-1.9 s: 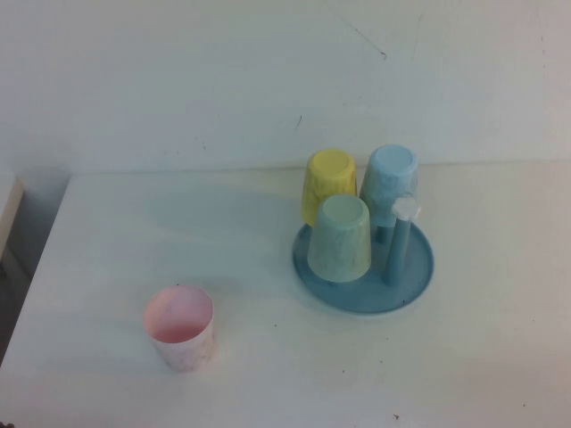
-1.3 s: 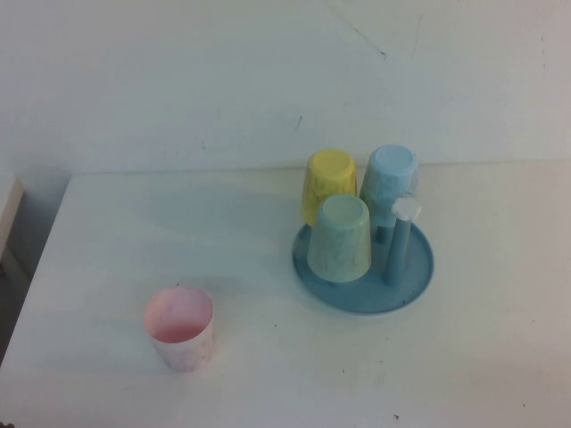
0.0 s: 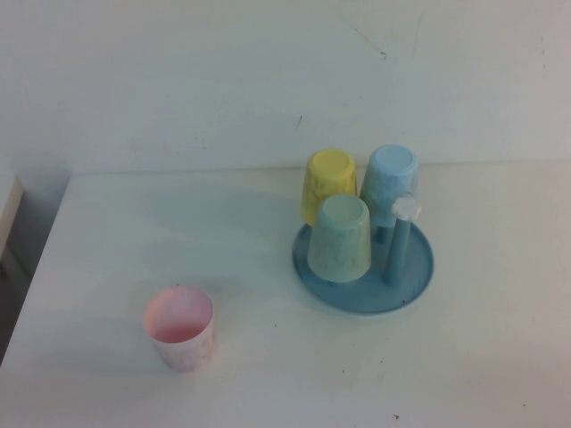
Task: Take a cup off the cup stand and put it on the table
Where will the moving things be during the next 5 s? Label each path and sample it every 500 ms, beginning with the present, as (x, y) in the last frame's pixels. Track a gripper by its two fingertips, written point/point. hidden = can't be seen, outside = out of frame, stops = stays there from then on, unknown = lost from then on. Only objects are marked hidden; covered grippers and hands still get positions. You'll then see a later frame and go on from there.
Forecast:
green cup: (340, 239) (340, 239) (340, 239) (340, 239) (341, 240) (342, 241) (345, 241) (362, 150) (341, 202) (331, 272) (353, 216)
left gripper: outside outside outside (279, 236)/(287, 200) (322, 241)/(306, 214) (364, 246)/(325, 227) (371, 251)/(331, 232) (390, 163)/(344, 148) (371, 208)/(319, 196) (353, 250)/(310, 275) (363, 179)/(332, 243)

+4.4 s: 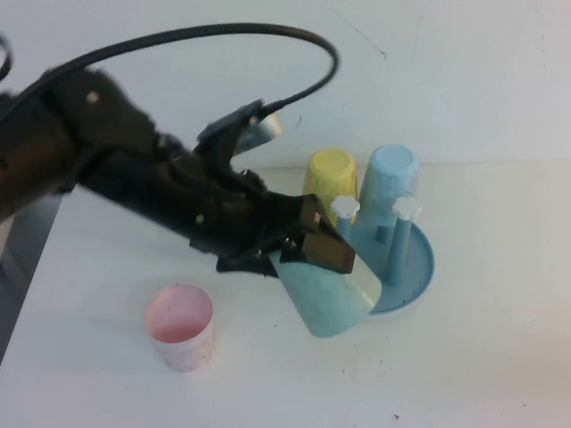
green cup: (326, 285) (354, 220) (349, 199) (343, 177) (339, 172) (334, 161) (334, 157) (409, 202) (502, 260) (535, 286) (528, 291)
left gripper: (350, 267)/(305, 282) (364, 184)/(332, 246) (357, 160)/(334, 229) (350, 136)/(335, 213) (347, 130)/(333, 207) (343, 121)/(326, 196) (285, 102)/(274, 174) (237, 118)/(230, 161) (194, 142)/(191, 152) (157, 150)/(155, 146) (124, 147)/(121, 144)
right gripper: outside outside outside (398, 218)/(406, 185) (337, 197)/(350, 172) (319, 183)/(327, 172) (321, 182)/(327, 174) (396, 229)/(402, 222) (489, 288)/(495, 281) (515, 296)/(529, 288) (497, 270)/(523, 261)

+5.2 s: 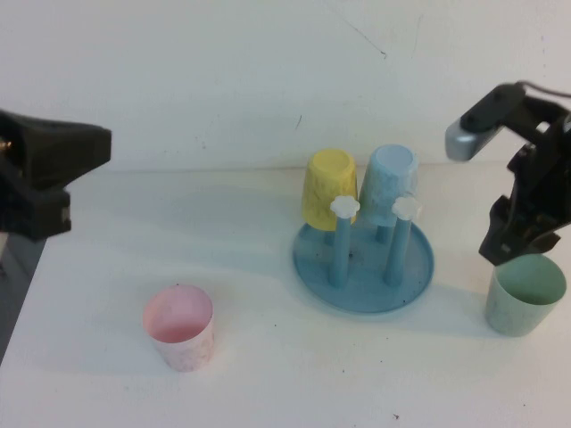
left gripper: (111, 146)/(107, 143) (57, 289)/(61, 339) outside outside outside outside outside outside outside outside outside
right gripper: (490, 259)/(521, 250) (513, 280)/(531, 252) outside outside outside outside outside outside outside outside outside

